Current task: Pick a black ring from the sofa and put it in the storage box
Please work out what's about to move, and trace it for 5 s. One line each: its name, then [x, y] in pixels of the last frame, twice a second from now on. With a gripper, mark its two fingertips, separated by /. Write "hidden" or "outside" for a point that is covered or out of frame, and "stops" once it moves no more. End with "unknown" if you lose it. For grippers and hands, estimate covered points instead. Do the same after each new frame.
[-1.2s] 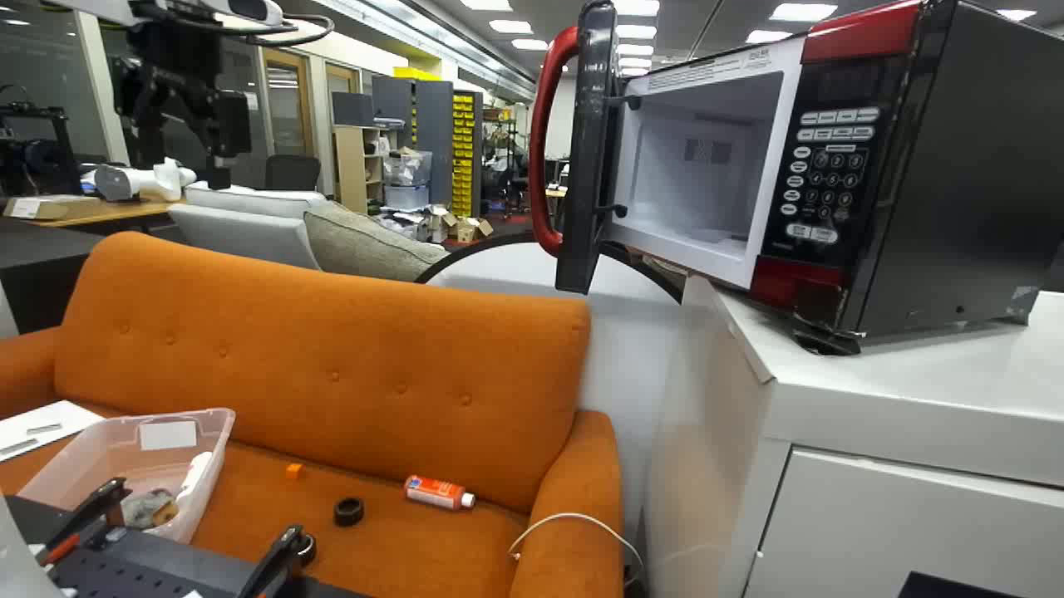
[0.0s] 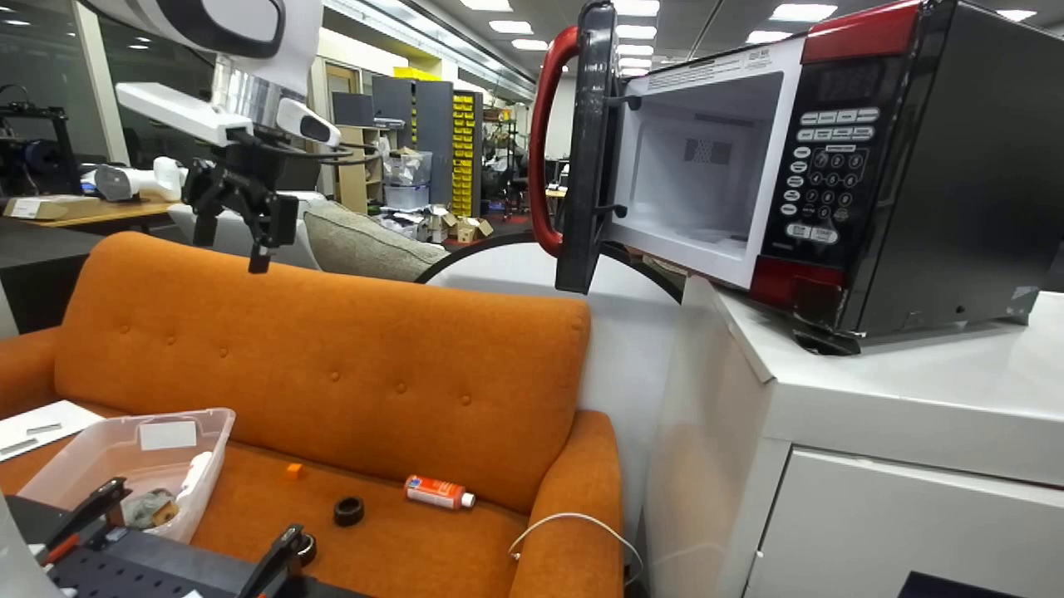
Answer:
gripper: [260, 270]/[208, 246] [262, 290]/[212, 265] [251, 320]/[202, 294] [236, 402]/[191, 374] [237, 394]/[191, 366] [256, 427]/[213, 401] [272, 455]/[233, 433] [278, 456]/[239, 434] [304, 488]/[267, 471] [314, 512]/[279, 495] [309, 526]/[273, 510]

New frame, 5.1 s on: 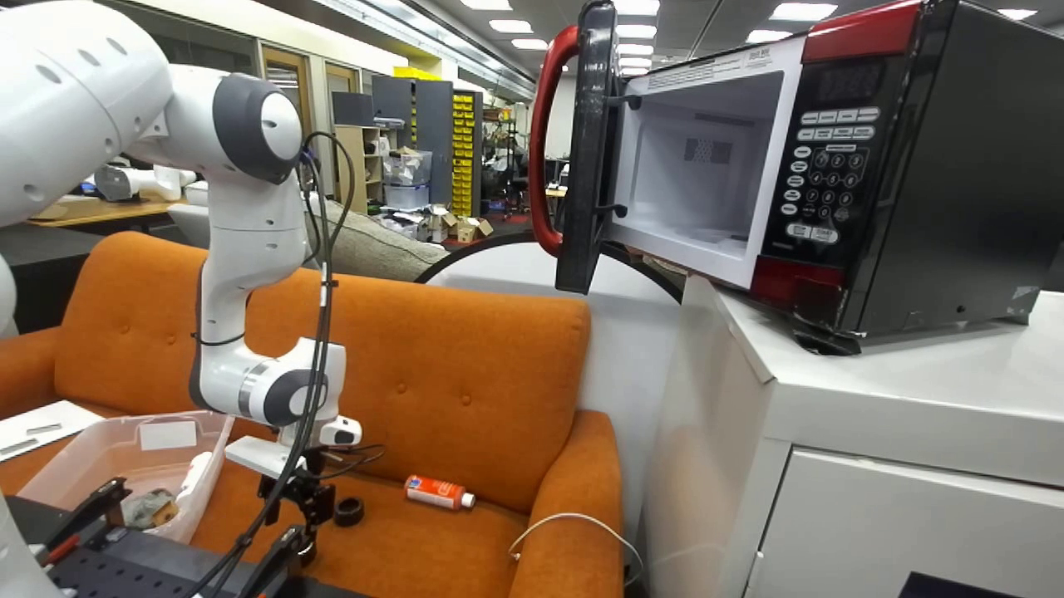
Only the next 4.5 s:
black ring with shiny centre: [301, 550] [301, 550] [301, 550] [301, 550] [302, 550] [307, 553] [311, 547] [289, 485] [222, 442] [128, 457]
gripper: [309, 536]/[273, 520] [319, 547]/[283, 533] [324, 547]/[288, 534] [328, 553]/[292, 540] [331, 558]/[295, 546] [331, 561]/[309, 553] [325, 555]/[319, 553] [328, 484]/[323, 482] [236, 430]/[228, 428] [150, 463]/[135, 461]

